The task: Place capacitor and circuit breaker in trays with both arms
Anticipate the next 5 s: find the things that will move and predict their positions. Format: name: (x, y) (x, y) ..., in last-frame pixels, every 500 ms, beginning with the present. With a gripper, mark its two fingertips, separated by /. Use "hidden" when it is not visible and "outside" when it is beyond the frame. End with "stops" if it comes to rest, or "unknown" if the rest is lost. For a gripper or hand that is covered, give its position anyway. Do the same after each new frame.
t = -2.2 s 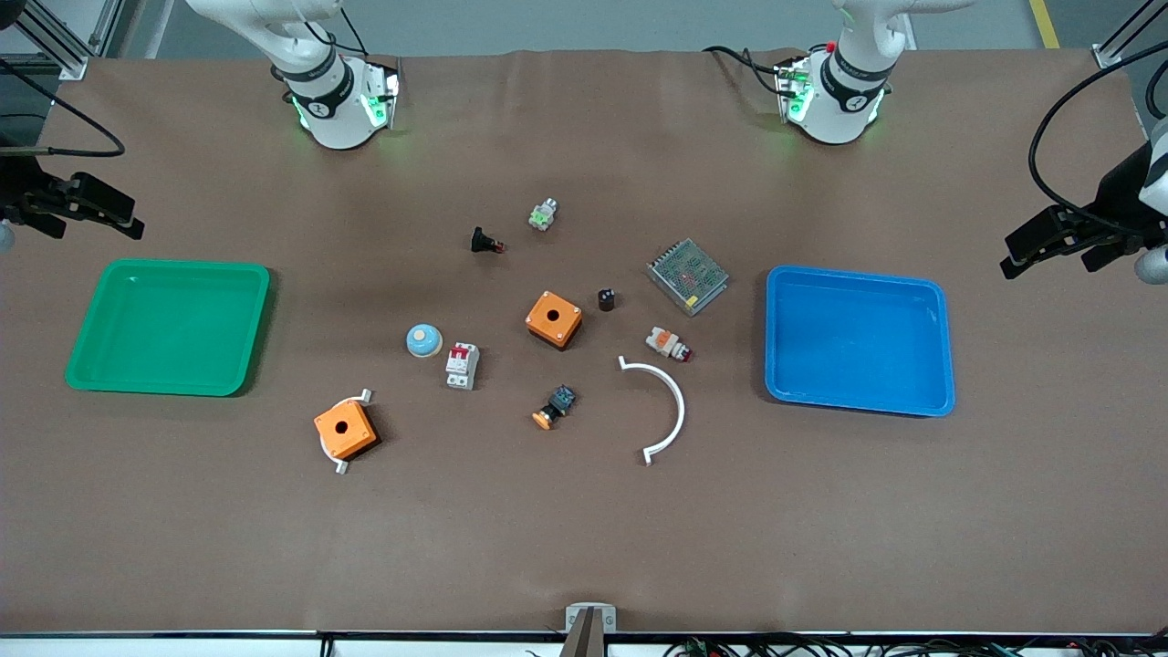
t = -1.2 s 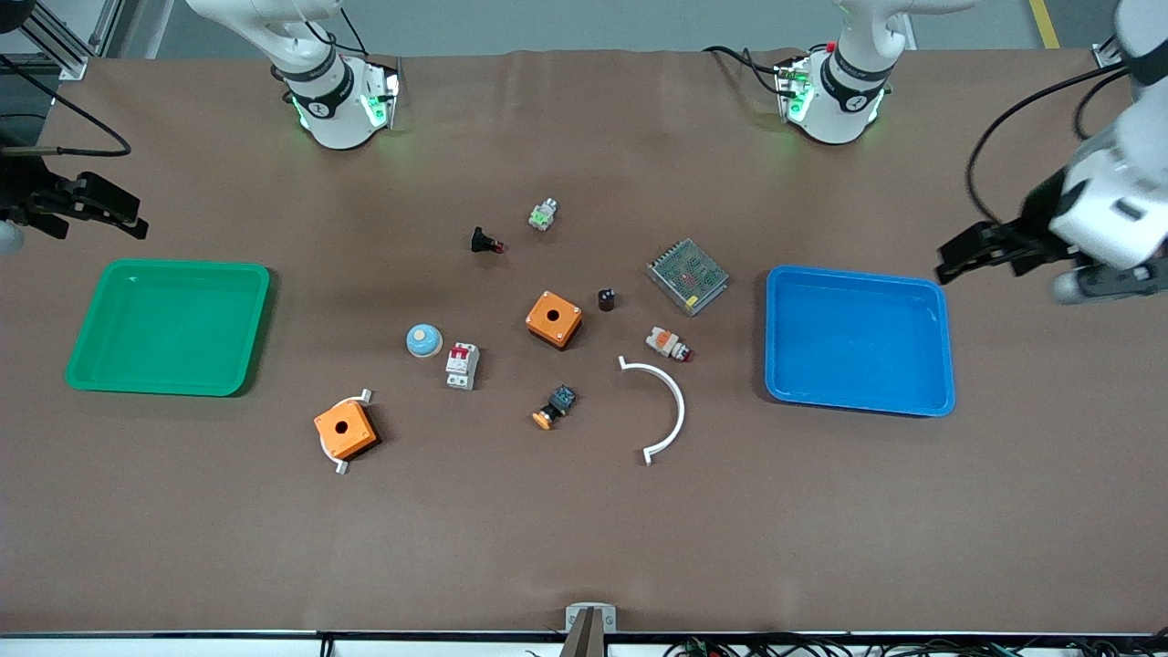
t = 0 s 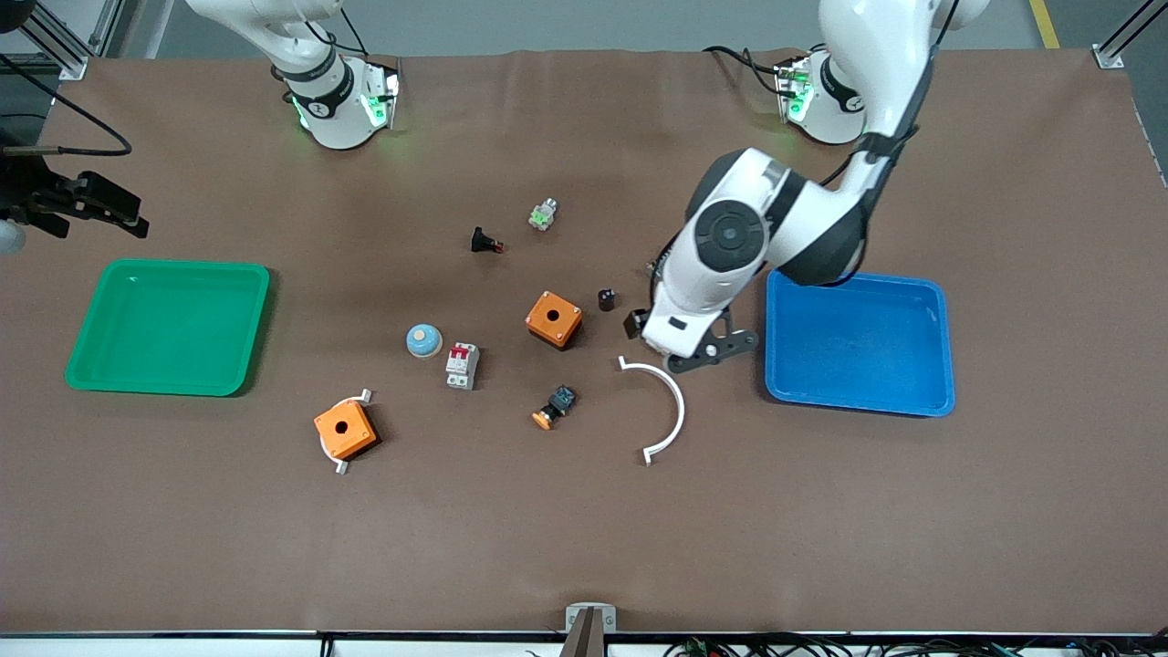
small black capacitor: (606, 299) hidden hidden hidden hidden hidden hidden hidden hidden (738, 335) (770, 330)
white and red circuit breaker: (462, 365) (462, 365) (462, 365) (462, 365) (462, 365) (462, 365) (462, 365) (462, 367) (462, 368) (433, 367) (370, 364)
robot's left gripper: (642, 334)/(694, 317) (595, 325)/(643, 310) (591, 306)/(636, 293) (583, 296)/(628, 286) (588, 296)/(626, 287) (596, 296)/(618, 290) (598, 296)/(614, 293) (600, 306)/(617, 302) (673, 333)/(691, 328) (778, 350)/(796, 346) (816, 337)/(835, 334)
robot's right gripper: (70, 231)/(143, 231) (65, 230)/(138, 231) (70, 259)/(142, 260) (72, 287)/(144, 289) (109, 303)/(176, 306) (228, 336)/(287, 342) (349, 358)/(402, 371) (422, 360)/(470, 372) (430, 364)/(476, 375) (435, 361)/(479, 371) (453, 363)/(472, 367)

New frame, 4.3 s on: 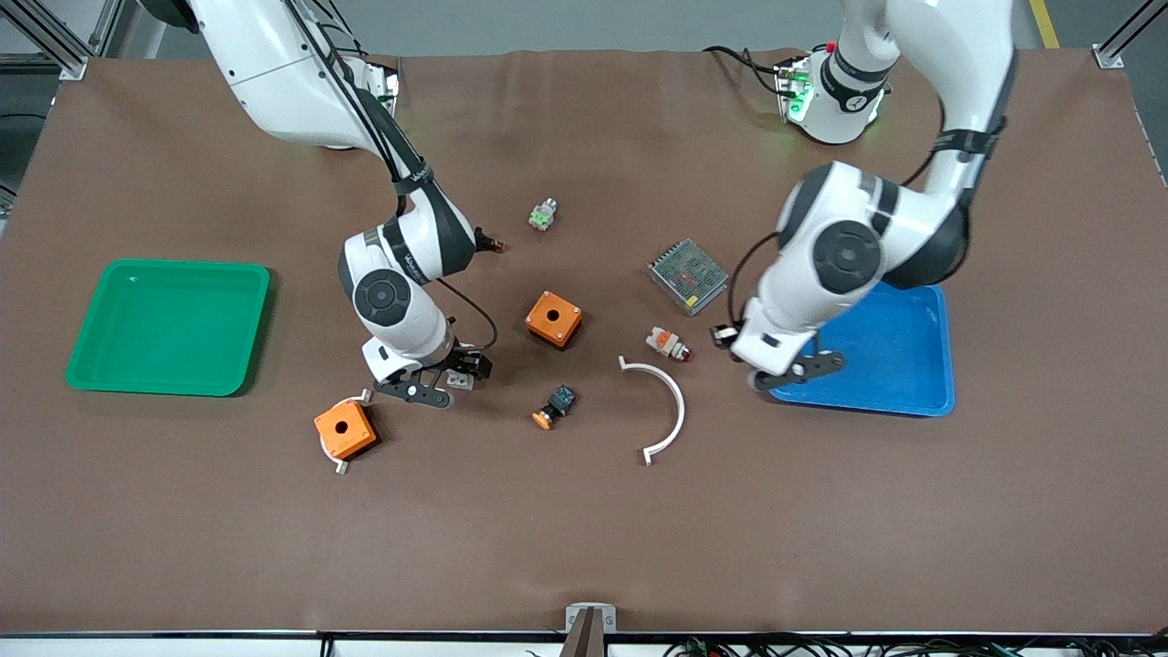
small black capacitor: (723, 338) (755, 333) (787, 328) (817, 323) (815, 327) (812, 330) (811, 333) stops
white and red circuit breaker: (462, 369) (399, 366) (336, 362) (275, 359) (233, 351) (191, 342) (161, 336) stops
robot's left gripper: (732, 345)/(751, 340) (810, 346)/(829, 343) (816, 327)/(834, 325) (818, 326)/(835, 325) (814, 328)/(831, 327) (810, 333)/(826, 332) (804, 332)/(841, 330) (854, 319)/(909, 315) (928, 287)/(992, 282) (990, 264)/(1059, 258) (1007, 263)/(1080, 257)
robot's right gripper: (432, 363)/(477, 374) (448, 361)/(478, 368) (430, 366)/(449, 371) (259, 351)/(282, 356) (130, 327)/(152, 328) (133, 329)/(154, 329) (150, 332)/(169, 332) (153, 331)/(172, 331) (157, 331)/(178, 331) (138, 333)/(184, 331) (130, 340)/(180, 340)

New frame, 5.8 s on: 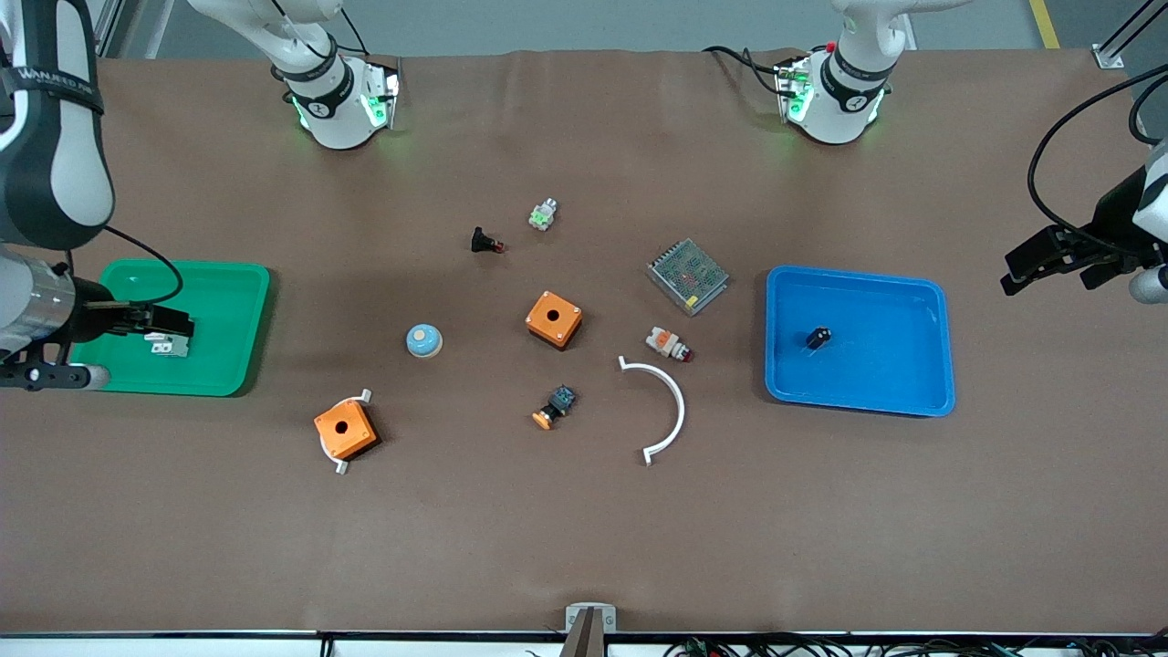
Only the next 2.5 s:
robot's right gripper: (127, 328)/(188, 329) (98, 318)/(165, 317) (77, 304)/(146, 304) (76, 306)/(146, 305) (72, 289)/(143, 288) (52, 259)/(125, 258)

